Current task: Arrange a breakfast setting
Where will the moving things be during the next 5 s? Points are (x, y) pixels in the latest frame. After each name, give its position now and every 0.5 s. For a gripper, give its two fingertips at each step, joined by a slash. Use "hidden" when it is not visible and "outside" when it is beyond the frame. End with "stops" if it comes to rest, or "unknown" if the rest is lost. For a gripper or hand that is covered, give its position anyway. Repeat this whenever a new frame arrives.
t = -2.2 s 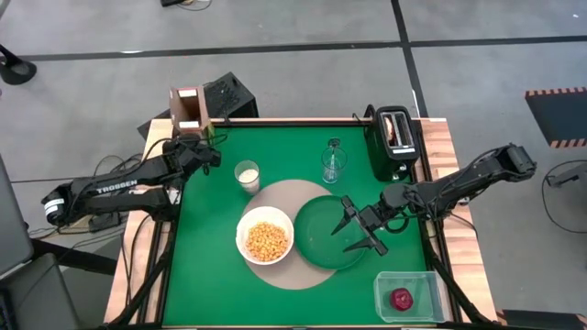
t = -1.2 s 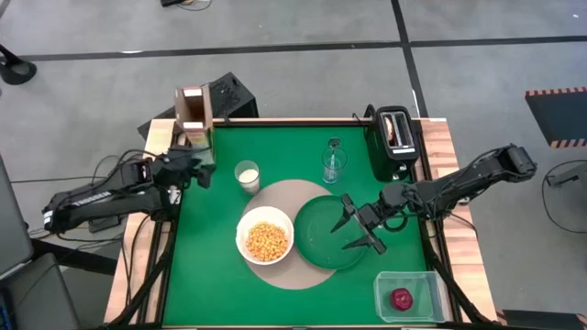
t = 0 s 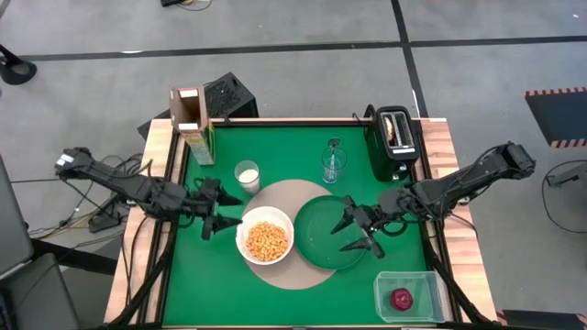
robot's left gripper: (244, 204)/(243, 221) (261, 231)/(258, 252) (278, 247)/(275, 269) (286, 242)/(284, 265) (290, 231)/(290, 253) stops
robot's right gripper: (340, 251)/(331, 233) (352, 263)/(345, 245) (361, 226)/(361, 208) (384, 149)/(397, 139) (386, 129)/(399, 123) (385, 125)/(393, 122) (386, 124)/(395, 121) (386, 126)/(395, 123) (384, 127)/(393, 123) stops

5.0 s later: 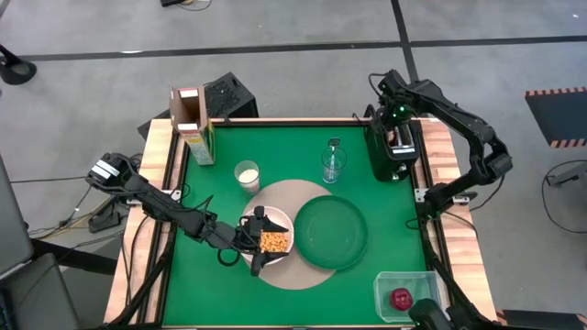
bagel half: (390, 131) (391, 129) (392, 121) (384, 124) (369, 140) (348, 176) (334, 210) (329, 230) (328, 237) stops
robot's right gripper: (386, 128)/(390, 126) (389, 121)/(394, 119) (393, 113)/(397, 111) (392, 109)/(397, 107) (376, 133)/(379, 130) (351, 173)/(352, 169) (337, 206)/(338, 202) (332, 224)/(333, 220) (331, 228)/(332, 223) (332, 228)/(334, 218) (346, 237)/(345, 226)

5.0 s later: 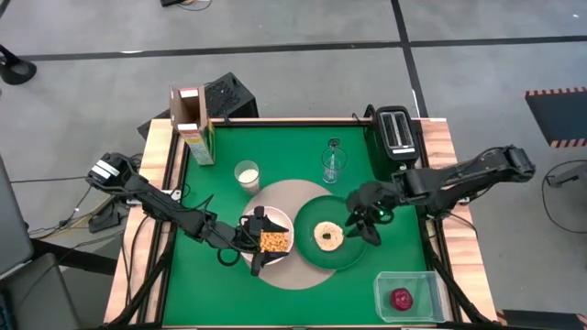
robot's right gripper: (346, 237)/(345, 226) (347, 247)/(344, 235) (363, 274)/(359, 262) (380, 290)/(376, 279) (387, 301)/(382, 289) (389, 293)/(387, 274) (403, 290)/(407, 271) (408, 312)/(412, 293) stops

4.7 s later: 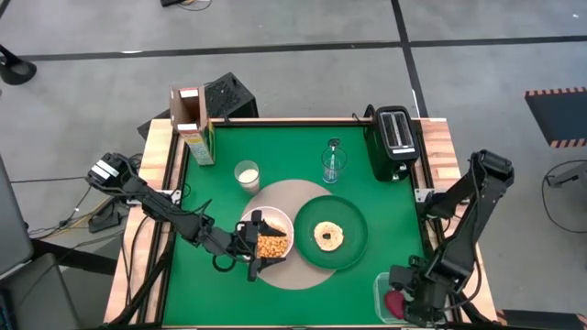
red apple: (395, 302) (395, 301) (395, 301) (394, 299) (395, 297) (400, 294) (372, 270) (336, 246) (315, 229) (309, 230) (303, 231)
robot's left gripper: (287, 236)/(287, 258) (287, 236)/(286, 258) (286, 236)/(286, 259) (286, 236)/(286, 259) (286, 236)/(286, 258) (286, 236)/(286, 258) (287, 231)/(288, 253) (293, 233)/(289, 261) (293, 223)/(292, 252) (299, 217)/(300, 245) (304, 218)/(306, 245)
robot's right gripper: (404, 311)/(407, 291) (402, 313)/(408, 293) (398, 313)/(406, 289) (396, 312)/(404, 287) (397, 309)/(402, 290) (401, 309)/(406, 289) (372, 283)/(373, 262) (336, 261)/(334, 239) (312, 241)/(311, 219) (300, 244)/(300, 223) (298, 242)/(298, 220)

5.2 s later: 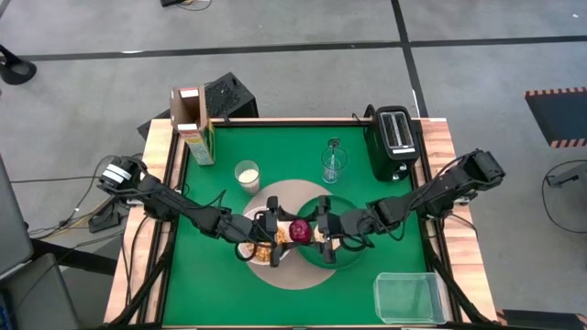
red apple: (301, 231) (301, 231) (301, 229) (300, 214) (296, 185) (294, 182) (295, 185) (295, 188) (295, 190) stops
robot's left gripper: (304, 220)/(306, 241) (304, 222)/(306, 240) (304, 221)/(305, 240) (302, 206)/(307, 223) (295, 176)/(305, 189) (291, 172)/(303, 182) (292, 176)/(304, 185) (292, 181)/(304, 189) stops
robot's right gripper: (298, 242)/(298, 221) (298, 243)/(298, 220) (299, 245)/(299, 218) (328, 239)/(328, 211) (339, 255)/(338, 227) stops

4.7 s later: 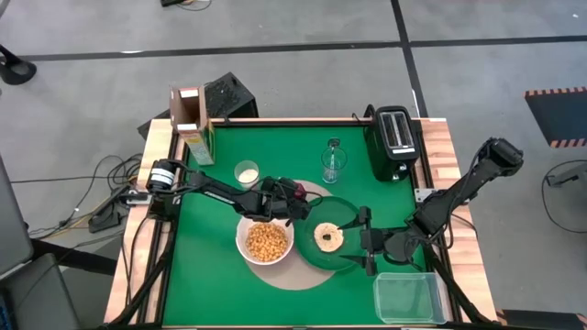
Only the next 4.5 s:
robot's left gripper: (292, 183)/(306, 194) (292, 180)/(306, 191) (297, 182)/(309, 196) (303, 226)/(305, 248) (297, 251)/(293, 273) (294, 254)/(290, 276) stops
robot's right gripper: (340, 256)/(338, 229) (340, 256)/(338, 229) (340, 257)/(338, 229) (339, 256)/(338, 229) (336, 243)/(341, 222) (330, 236)/(338, 222) (326, 239)/(333, 226) (327, 238)/(332, 228) (328, 236)/(331, 230) (330, 232)/(331, 228)

